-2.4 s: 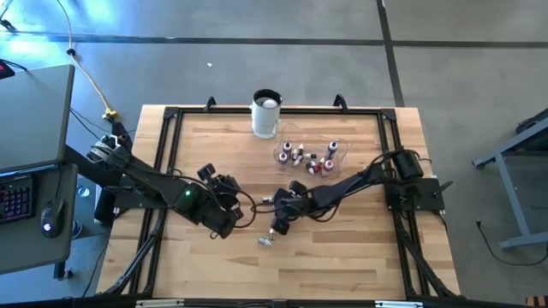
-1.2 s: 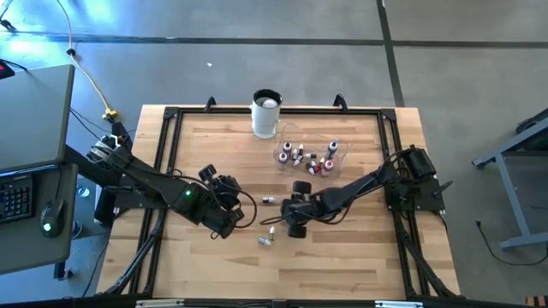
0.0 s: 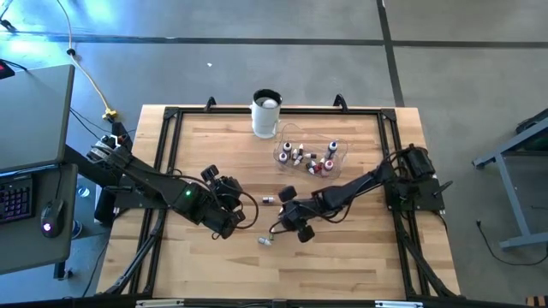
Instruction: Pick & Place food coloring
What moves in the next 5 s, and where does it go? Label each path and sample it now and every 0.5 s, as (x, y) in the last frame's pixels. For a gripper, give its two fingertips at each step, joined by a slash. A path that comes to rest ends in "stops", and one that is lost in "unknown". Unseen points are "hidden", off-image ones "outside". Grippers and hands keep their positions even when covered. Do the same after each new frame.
robot's right gripper: (283, 222)/(279, 215) (283, 221)/(279, 214) (283, 221)/(279, 215) (282, 220)/(280, 213) (285, 219)/(284, 215) (274, 219)/(274, 215) (289, 170)/(291, 166) (299, 153)/(301, 150) (299, 154)/(301, 150) (296, 156)/(299, 152) (290, 171)/(292, 166)

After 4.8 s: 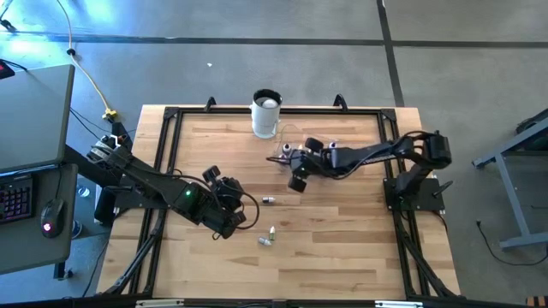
small purple food coloring bottle: (269, 200) (269, 200) (269, 200) (269, 200) (269, 200) (270, 201) (271, 202) (273, 203) (276, 202) (298, 188) (312, 166)
robot's left gripper: (240, 183)/(243, 190) (247, 196)/(250, 202) (245, 189)/(248, 196) (267, 205)/(267, 213) (268, 188)/(268, 194) (264, 190)/(265, 196) (265, 200)/(265, 206) (269, 199)/(270, 205) (270, 202)/(270, 204) (294, 192)/(294, 194) (307, 163)/(308, 165)
robot's right gripper: (292, 166)/(294, 161) (291, 188)/(293, 183) (309, 194)/(311, 189) (321, 201)/(323, 196) (330, 198)/(332, 193) (326, 202)/(326, 197) (327, 201)/(327, 196) (327, 201)/(326, 196) (327, 201)/(326, 196) (327, 199)/(326, 194) (327, 196)/(327, 191)

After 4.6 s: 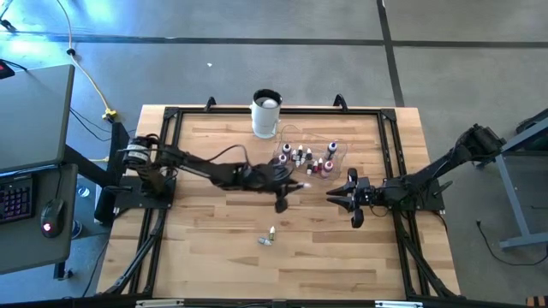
small purple food coloring bottle: (303, 185) (314, 161) (308, 157) stops
robot's left gripper: (299, 185)/(299, 187) (307, 162)/(308, 164) (306, 159)/(309, 164) (298, 165)/(300, 171) (255, 177)/(257, 185) (241, 201)/(243, 208) (239, 203)/(242, 209) (238, 209)/(240, 215) (241, 206)/(243, 213) stops
robot's right gripper: (327, 199)/(326, 194) (327, 194)/(327, 189) (326, 192)/(327, 188) (328, 187)/(329, 181) (319, 207)/(319, 201) (278, 232)/(276, 226) (276, 243)/(272, 234) (277, 246)/(273, 238) (273, 240)/(270, 234) (274, 238)/(271, 231) (274, 235)/(272, 232)

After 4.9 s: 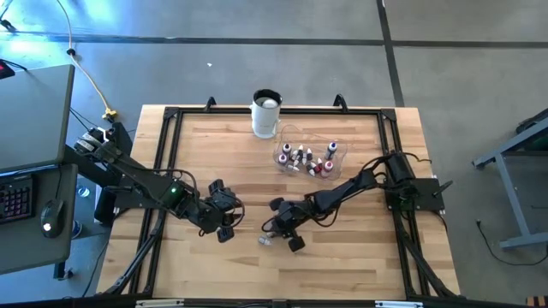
small dark food coloring bottle: (311, 170) (311, 170) hidden hidden hidden hidden (302, 181) stops
small purple food coloring bottle: (308, 157) (308, 156) hidden hidden hidden hidden (309, 169) stops
small green food coloring bottle: (271, 234) hidden hidden hidden hidden hidden (290, 163) stops
clear plastic container: (310, 157) (310, 157) (315, 146) (317, 144) (313, 151) (305, 165) stops
robot's left gripper: (242, 207)/(244, 214) (243, 207)/(245, 214) (244, 207)/(245, 215) (244, 207)/(245, 214) (244, 205)/(246, 212) (248, 202)/(250, 209) (249, 210)/(251, 217) (253, 210)/(255, 217) (251, 230)/(250, 237) (264, 235)/(263, 242) (266, 238)/(265, 245)
robot's right gripper: (273, 236)/(272, 232) (277, 192)/(276, 188) (296, 157)/(297, 153) (302, 146)/(304, 142) (297, 158)/(300, 151) (292, 181)/(294, 173) (297, 210)/(297, 201) (299, 222)/(299, 214) stops

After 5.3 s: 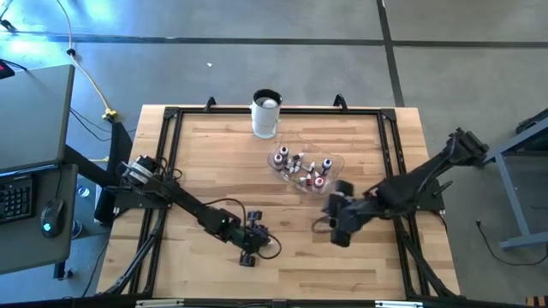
small pale food coloring bottle: (265, 242) hidden hidden hidden hidden hidden (304, 175) stops
robot's left gripper: (267, 239)/(267, 242) (300, 193)/(300, 196) (301, 158)/(302, 161) (300, 162)/(301, 165) (302, 162)/(303, 166) (299, 158)/(300, 165) (238, 152)/(241, 160) (217, 193)/(216, 201) (212, 185)/(210, 194) (210, 179)/(209, 188) (212, 178)/(212, 187)
robot's right gripper: (319, 223)/(320, 215) (349, 212)/(351, 204) (350, 217)/(352, 209) (350, 227)/(351, 218) (350, 227)/(351, 219) (349, 223)/(350, 215) (353, 207)/(354, 199) (362, 216)/(359, 208) (370, 212)/(366, 203) (366, 216)/(361, 208) (356, 210)/(352, 202)

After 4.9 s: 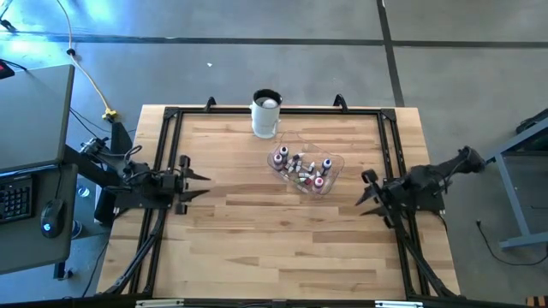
robot's right gripper: (361, 215)/(357, 207) (352, 204)/(349, 196) (347, 193)/(346, 186) stops

